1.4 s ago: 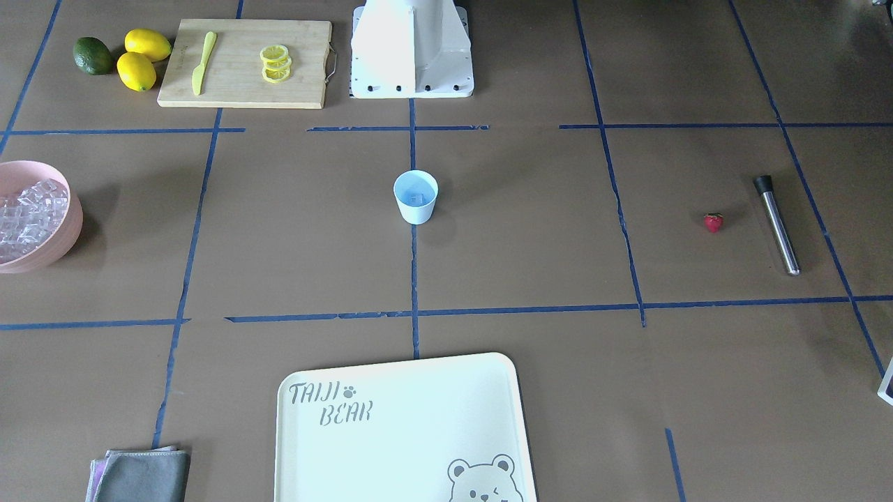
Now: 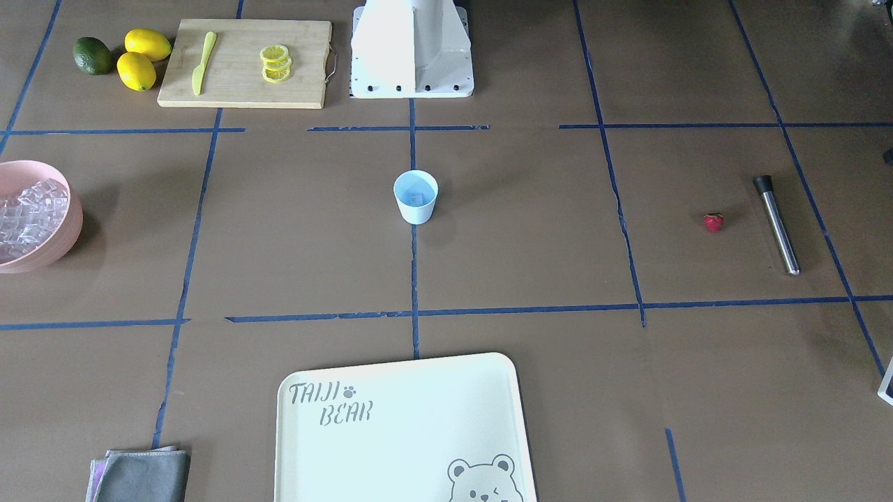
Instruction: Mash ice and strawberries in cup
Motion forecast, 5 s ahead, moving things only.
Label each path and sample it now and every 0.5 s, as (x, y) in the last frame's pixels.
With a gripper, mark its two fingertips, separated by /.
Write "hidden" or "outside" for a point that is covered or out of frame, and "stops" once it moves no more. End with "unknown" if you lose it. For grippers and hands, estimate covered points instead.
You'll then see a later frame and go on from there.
red strawberry: (713, 222) (713, 222) (713, 222) (713, 222) (713, 222) (713, 222) (713, 222) (713, 222) (702, 225) (679, 231) (614, 228)
robot's left gripper: outside/(886, 162) (889, 184)/(834, 176) (823, 201)/(773, 193) (774, 215)/(728, 209) (744, 215)/(699, 211) (738, 218)/(694, 214) (733, 222)/(690, 218) (728, 224)/(691, 221) (714, 224)/(699, 223) (692, 228)/(676, 226) (626, 238)/(609, 236)

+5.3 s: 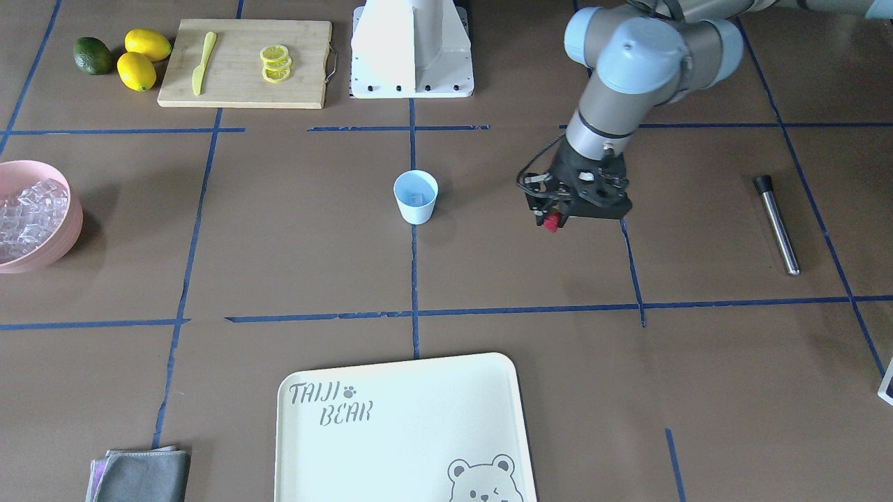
red strawberry: (551, 222) (497, 210) (443, 198) (415, 196) (415, 202) stops
robot's left gripper: (556, 223)/(538, 222) (464, 183)/(446, 184) (425, 176)/(408, 177) (435, 174)/(392, 176) (467, 182)/(417, 184) (601, 209)/(546, 203) (794, 207)/(735, 197) (878, 180)/(822, 173) (885, 206)/(833, 202) (845, 237)/(800, 236) (818, 241)/(774, 240)

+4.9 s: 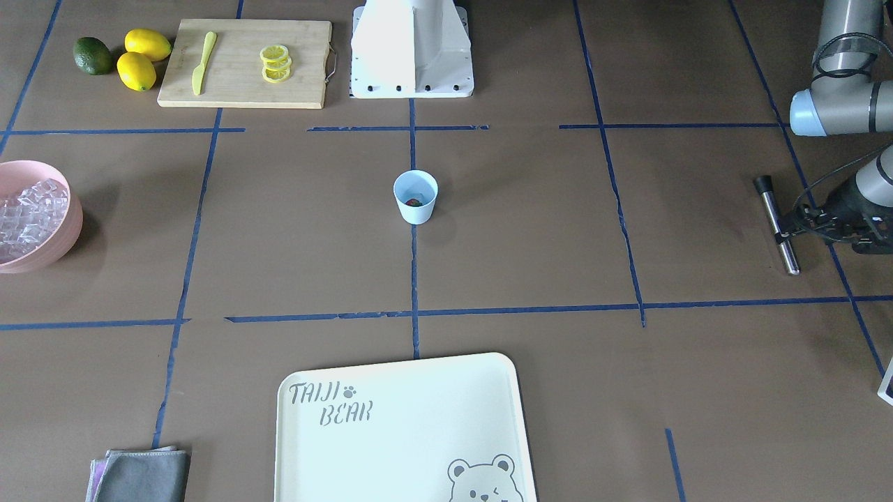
steel muddler with black tip: (777, 224) (777, 224) (777, 224) (774, 227) (761, 239) (747, 252) (718, 257) (598, 221) (478, 186) (417, 157) (398, 139)
robot's left gripper: (823, 241)/(778, 240) (810, 240)/(766, 239) (807, 241)/(764, 239) (795, 243)/(765, 242) (782, 245)/(769, 245) (770, 262)/(756, 258) (733, 287)/(719, 278) (645, 279)/(630, 265) (478, 211)/(468, 193) (391, 154)/(385, 135) (383, 139)/(378, 121)

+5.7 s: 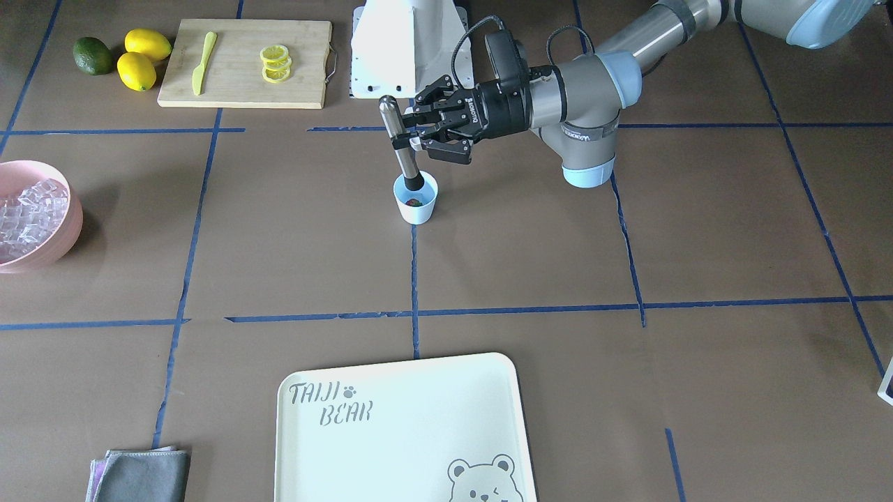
steel muddler with black tip: (402, 144) (403, 151) (404, 159) (409, 162) (417, 161) (425, 159) (493, 179) (561, 200) (633, 210) (708, 210) (784, 209)
robot's left gripper: (390, 143)/(387, 128) (392, 152)/(388, 138) (393, 158)/(390, 144) (396, 162)/(392, 148) (405, 171)/(399, 155) (412, 168)/(405, 150) (449, 175)/(439, 158) (540, 209)/(525, 195) (654, 229)/(636, 219) (750, 233)/(731, 231) (795, 230)/(779, 230)

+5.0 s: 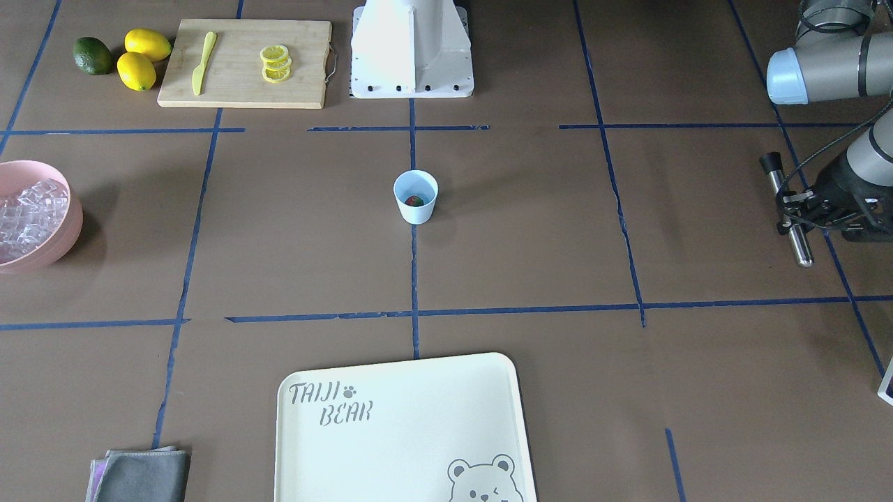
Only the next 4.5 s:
steel muddler with black tip: (787, 209) (790, 216) (794, 223) stops
robot's left gripper: (796, 231)/(780, 231) (810, 241)/(795, 241) (812, 243)/(798, 243) (817, 243)/(789, 243) (826, 236)/(783, 232) outside/(875, 216) outside stops

